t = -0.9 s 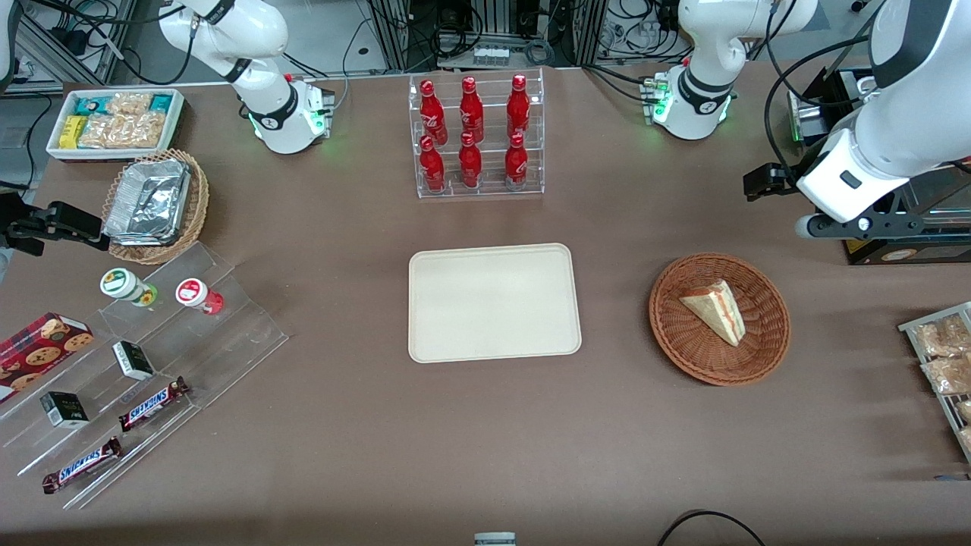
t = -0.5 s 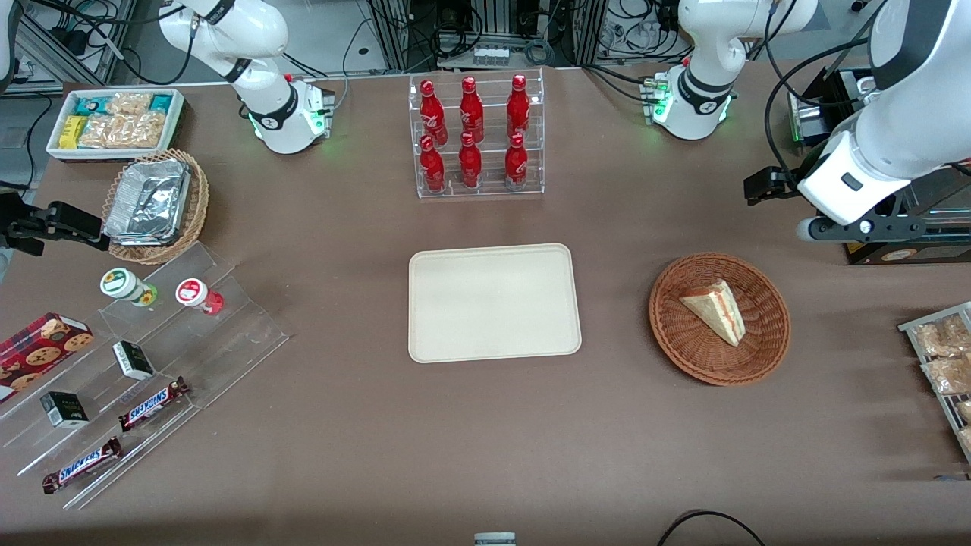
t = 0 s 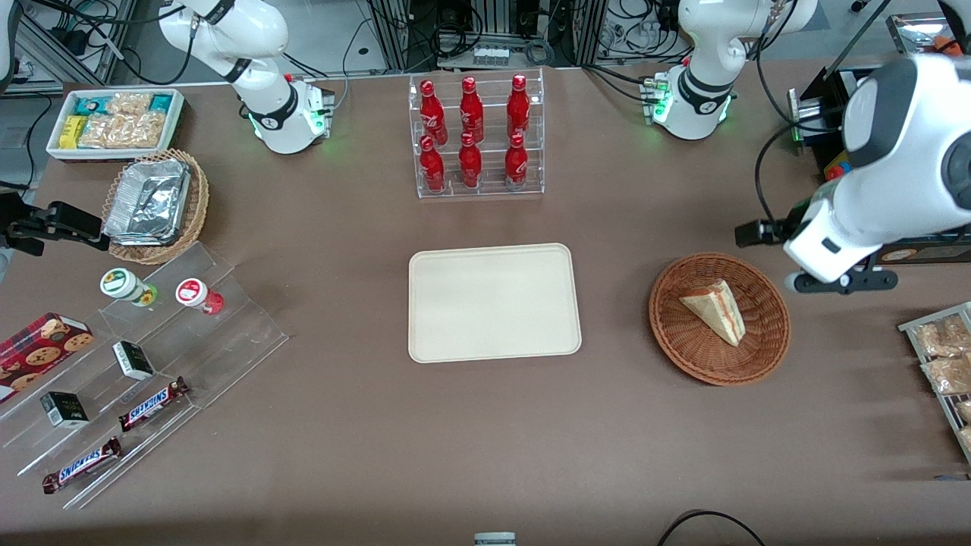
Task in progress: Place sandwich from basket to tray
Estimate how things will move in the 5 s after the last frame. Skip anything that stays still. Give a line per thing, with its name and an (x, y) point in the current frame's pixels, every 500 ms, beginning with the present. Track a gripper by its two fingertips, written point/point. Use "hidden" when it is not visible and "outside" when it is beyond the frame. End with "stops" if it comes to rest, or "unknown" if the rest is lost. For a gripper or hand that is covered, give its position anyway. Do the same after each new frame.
triangular sandwich: (716, 309) (716, 309) (716, 309) (716, 309) (716, 309) (717, 306) (718, 302) (704, 296) (639, 287) (563, 284) (501, 281)
gripper: (742, 241)/(798, 238) (732, 271)/(781, 266) (723, 295)/(762, 274) (718, 303)/(746, 273) (712, 306)/(738, 277) (705, 310)/(730, 282) (709, 301)/(718, 290) (706, 280)/(711, 275) (632, 262)/(638, 259) (557, 258)/(564, 256) (500, 258)/(506, 257)

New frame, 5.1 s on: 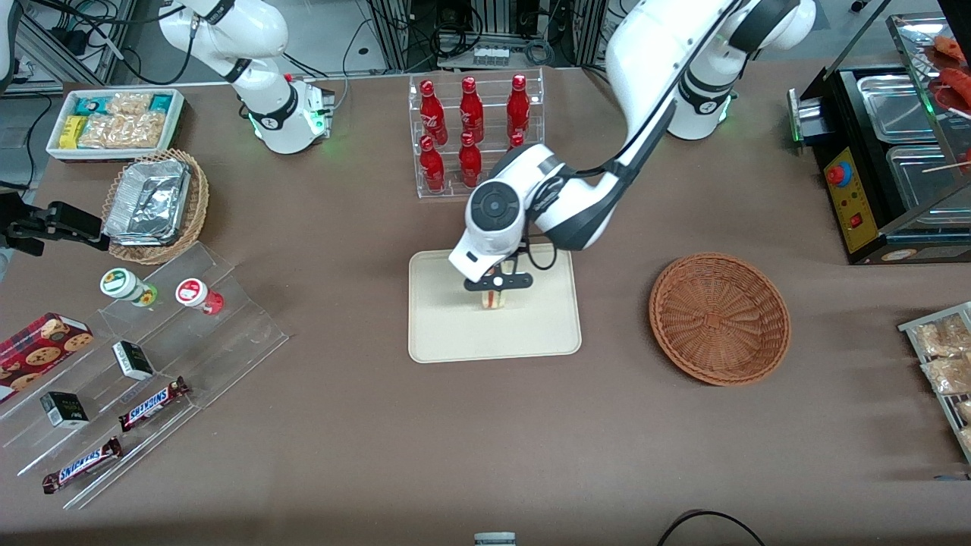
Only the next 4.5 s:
gripper: (492, 257)/(499, 257) (484, 264)/(490, 264) (489, 271)/(496, 270) (493, 278)/(499, 277) (478, 280)/(509, 274) (478, 261)/(521, 254) (541, 260)/(591, 260) (632, 262)/(684, 270) (674, 255)/(728, 260) (734, 230)/(792, 235)

